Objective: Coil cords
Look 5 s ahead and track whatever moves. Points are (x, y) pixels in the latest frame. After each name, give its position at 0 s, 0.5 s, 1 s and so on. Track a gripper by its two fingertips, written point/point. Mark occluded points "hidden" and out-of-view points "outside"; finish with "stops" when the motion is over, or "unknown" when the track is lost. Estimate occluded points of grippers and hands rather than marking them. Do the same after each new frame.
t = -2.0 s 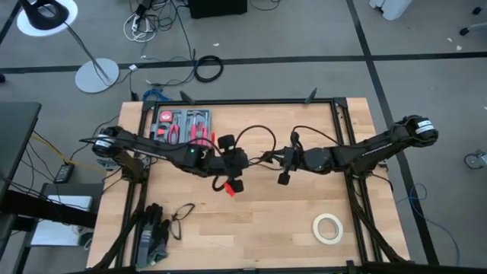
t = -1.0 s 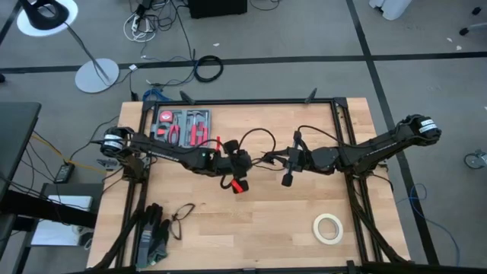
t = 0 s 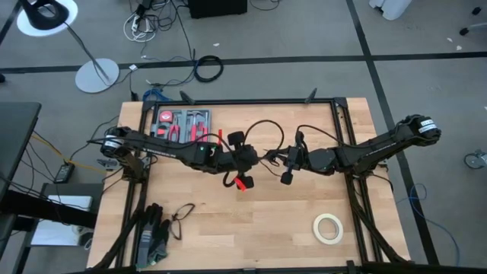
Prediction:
black cord: (264, 163) (264, 165) (259, 162) (254, 158) (260, 162) (265, 166) (268, 162) (264, 156) (266, 158) (269, 163) (266, 162)
robot's left gripper: (256, 158)/(256, 158) (260, 173)/(260, 173) (232, 157)/(232, 157) (234, 143)/(234, 143) (259, 160)/(259, 160) (258, 187)/(258, 187) (245, 170)/(245, 170) (239, 145)/(239, 145) (248, 149)/(248, 149) (251, 168)/(251, 168) (246, 156)/(246, 156)
robot's right gripper: (270, 151)/(270, 151) (270, 145)/(270, 145) (270, 150)/(270, 150) (271, 149)/(271, 149) (272, 140)/(272, 140) (276, 134)/(276, 134) (291, 137)/(291, 137) (285, 145)/(285, 145) (283, 135)/(283, 135) (290, 124)/(290, 124) (292, 141)/(292, 141)

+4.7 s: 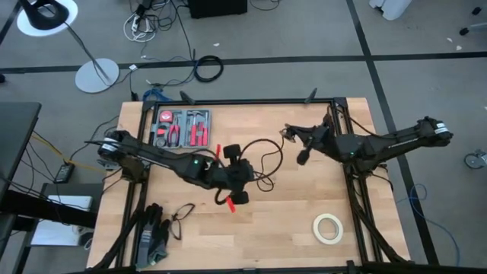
black cord: (269, 165) (265, 159) (260, 157) (259, 152) (265, 147) (272, 148) (278, 154) (276, 155) (270, 157) (264, 155) (260, 152)
robot's left gripper: (253, 170)/(253, 170) (245, 149)/(245, 149) (242, 137)/(242, 137) (238, 133)/(238, 133) (236, 137)/(236, 137) (246, 158)/(246, 158) (254, 180)/(254, 180) (255, 183)/(255, 183) (251, 168)/(251, 168) (239, 146)/(239, 146) (236, 140)/(236, 140)
robot's right gripper: (292, 128)/(292, 128) (290, 146)/(290, 146) (282, 151)/(282, 151) (287, 142)/(287, 142) (297, 129)/(297, 129) (304, 111)/(304, 111) (303, 99)/(303, 99) (297, 98)/(297, 98) (291, 126)/(291, 126) (290, 153)/(290, 153) (292, 157)/(292, 157)

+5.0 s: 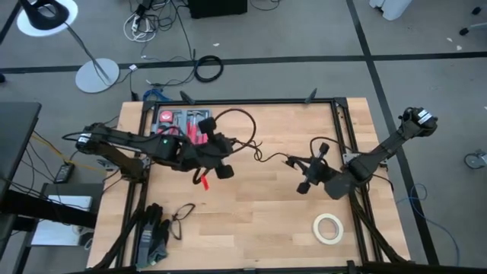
black cord: (260, 152) (267, 156) (273, 158) (276, 155) (278, 155) (267, 159) (263, 160) (263, 162) (268, 169) stops
robot's left gripper: (236, 140)/(236, 140) (246, 157)/(246, 157) (255, 171)/(255, 171) (261, 185)/(261, 185) (258, 183)/(258, 183) (248, 164)/(248, 164) (238, 147)/(238, 147) (239, 148)/(240, 152) (246, 157)/(248, 165) (258, 163)/(258, 171) (263, 167)/(264, 175)
robot's right gripper: (292, 157)/(292, 157) (300, 131)/(300, 131) (302, 112)/(302, 112) (297, 97)/(297, 97) (305, 99)/(305, 99) (293, 134)/(293, 134) (292, 160)/(292, 160) (292, 154)/(292, 154) (288, 153)/(288, 153) (278, 153)/(278, 153) (277, 147)/(277, 147)

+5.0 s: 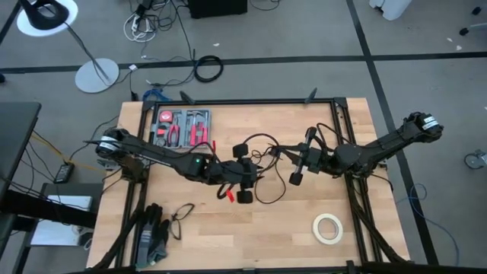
robot's left gripper: (263, 167)/(264, 175) (264, 152)/(266, 159) (267, 156)/(268, 163) (268, 160)/(268, 168) (270, 159)/(271, 164) (268, 160)/(268, 160) (258, 168)/(258, 168) (259, 193)/(259, 193) (268, 190)/(268, 190) (271, 185)/(271, 185) (269, 182)/(269, 182)
robot's right gripper: (277, 147)/(277, 147) (277, 154)/(277, 154) (276, 157)/(276, 157) (277, 156)/(277, 156) (276, 157)/(276, 157) (275, 160)/(276, 155) (276, 159)/(278, 153) (270, 173)/(269, 167) (267, 177)/(265, 172) (266, 173)/(264, 168) (267, 169)/(266, 164)

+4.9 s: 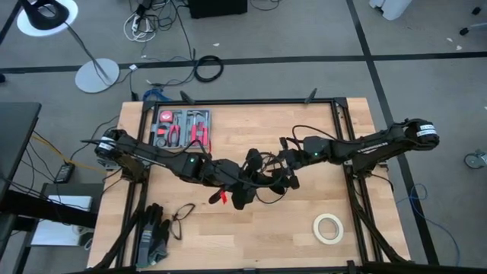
robot's left gripper: (271, 182)/(271, 182) (268, 183)/(268, 183) (271, 178)/(271, 178) (272, 175)/(272, 175) (262, 182)/(262, 182) (253, 172)/(253, 172) (242, 164)/(242, 164) (238, 166)/(238, 166) (242, 170)/(242, 170) (250, 165)/(250, 165) (248, 165)/(248, 165)
robot's right gripper: (267, 171)/(265, 165) (266, 167)/(265, 162) (264, 168)/(264, 163) (263, 160)/(263, 160) (266, 151)/(266, 151) (272, 154)/(272, 154) (284, 171)/(284, 168) (279, 175)/(278, 170) (269, 159)/(269, 153) (269, 147)/(271, 143) (271, 149)/(273, 145)

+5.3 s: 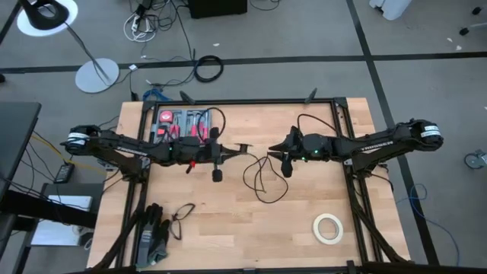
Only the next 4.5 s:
robot's left gripper: (240, 154)/(240, 154) (239, 148)/(239, 148) (242, 152)/(242, 152) (247, 152)/(247, 152) (250, 152)/(250, 152) (250, 147)/(250, 151) (242, 141)/(243, 145) (249, 148)/(250, 153) (254, 151)/(254, 155) (256, 149)/(256, 153)
robot's right gripper: (268, 153)/(269, 149) (263, 150)/(264, 146) (256, 145)/(258, 140) (256, 145)/(257, 140) (252, 144)/(252, 143) (253, 143)/(253, 143) (257, 141)/(257, 141) (261, 138)/(261, 138) stops

